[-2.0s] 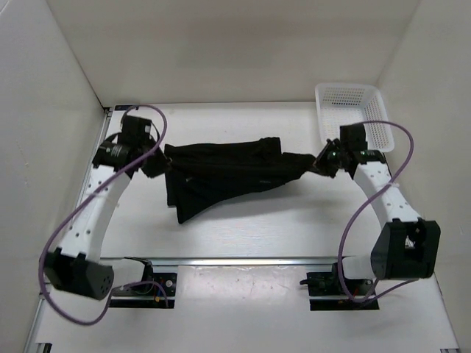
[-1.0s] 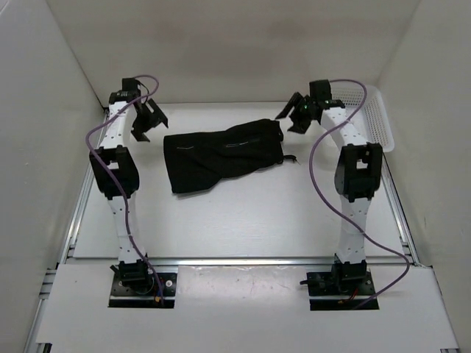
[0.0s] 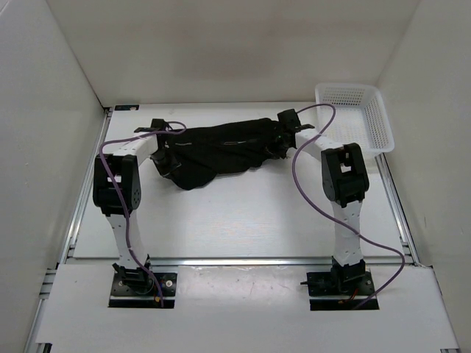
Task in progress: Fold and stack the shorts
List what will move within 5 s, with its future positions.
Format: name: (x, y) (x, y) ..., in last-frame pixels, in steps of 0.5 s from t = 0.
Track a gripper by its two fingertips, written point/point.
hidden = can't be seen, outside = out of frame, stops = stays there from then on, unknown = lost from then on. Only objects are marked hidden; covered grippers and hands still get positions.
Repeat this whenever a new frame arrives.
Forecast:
black shorts: (219, 152) (221, 163) (228, 193) (228, 194) (228, 194) (228, 194) (228, 194) (227, 185) stops
robot's left gripper: (177, 180)/(177, 180) (161, 184)/(161, 184) (156, 199)/(171, 189) (167, 177)/(184, 169) (182, 173)/(182, 173) (168, 169)/(186, 161) (181, 170)/(181, 170) (173, 157)/(173, 157) (160, 163)/(179, 154) (151, 158)/(171, 148) (153, 168)/(173, 159)
robot's right gripper: (264, 156)/(266, 157) (277, 171)/(278, 171) (282, 193)/(300, 202) (289, 166)/(302, 171) (290, 172)/(290, 172) (289, 158)/(295, 160) (288, 175)/(299, 179) (293, 166)/(293, 166) (283, 156)/(302, 165) (283, 187)/(299, 202) (278, 185)/(283, 191)

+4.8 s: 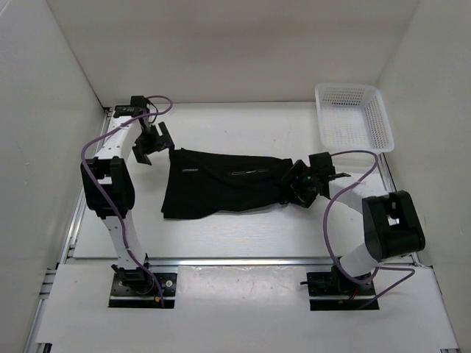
black shorts: (224, 183) (224, 182) (223, 179) (215, 177) (211, 180) (210, 179) (210, 179) (209, 179) (208, 178) (203, 172) (203, 173)
robot's left gripper: (152, 163)/(172, 154) (152, 172)/(172, 163) (173, 192)/(173, 192) (182, 190)/(182, 190) (182, 190)/(182, 190) (157, 171)/(163, 167) (155, 178)/(161, 174) (155, 178)/(161, 175) (155, 179)/(160, 176) (151, 181)/(163, 175) (172, 147)/(189, 140)
robot's right gripper: (277, 184)/(291, 200) (282, 187)/(282, 187) (293, 172)/(293, 172) (244, 147)/(244, 147) (195, 174)/(208, 168) (237, 155)/(247, 152) (220, 196)/(235, 200) (213, 195)/(219, 198) (208, 167)/(208, 167) (197, 146)/(198, 146) (246, 171)/(250, 171)

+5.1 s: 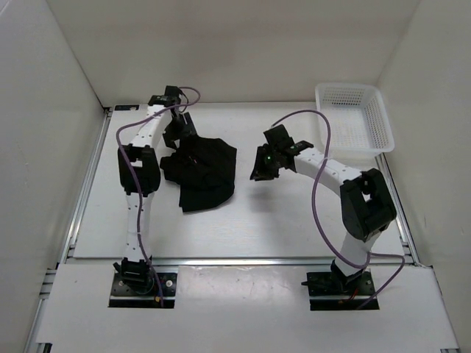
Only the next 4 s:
black shorts: (203, 173) (204, 173) (198, 187) (199, 188) (202, 186) (206, 188) (213, 196) stops
robot's left gripper: (178, 149)/(194, 143) (187, 150)/(188, 150) (175, 176)/(182, 172) (155, 203)/(174, 190) (170, 193)/(171, 193) (180, 178)/(181, 177) (172, 197)/(188, 185) (185, 176)/(185, 176) (183, 165)/(194, 160)
robot's right gripper: (251, 178)/(254, 178) (246, 174)/(262, 177) (225, 181)/(241, 181) (224, 184)/(242, 183) (229, 195)/(230, 195) (238, 191)/(238, 191) (240, 204)/(257, 204) (234, 173)/(234, 173) (236, 169)/(254, 171)

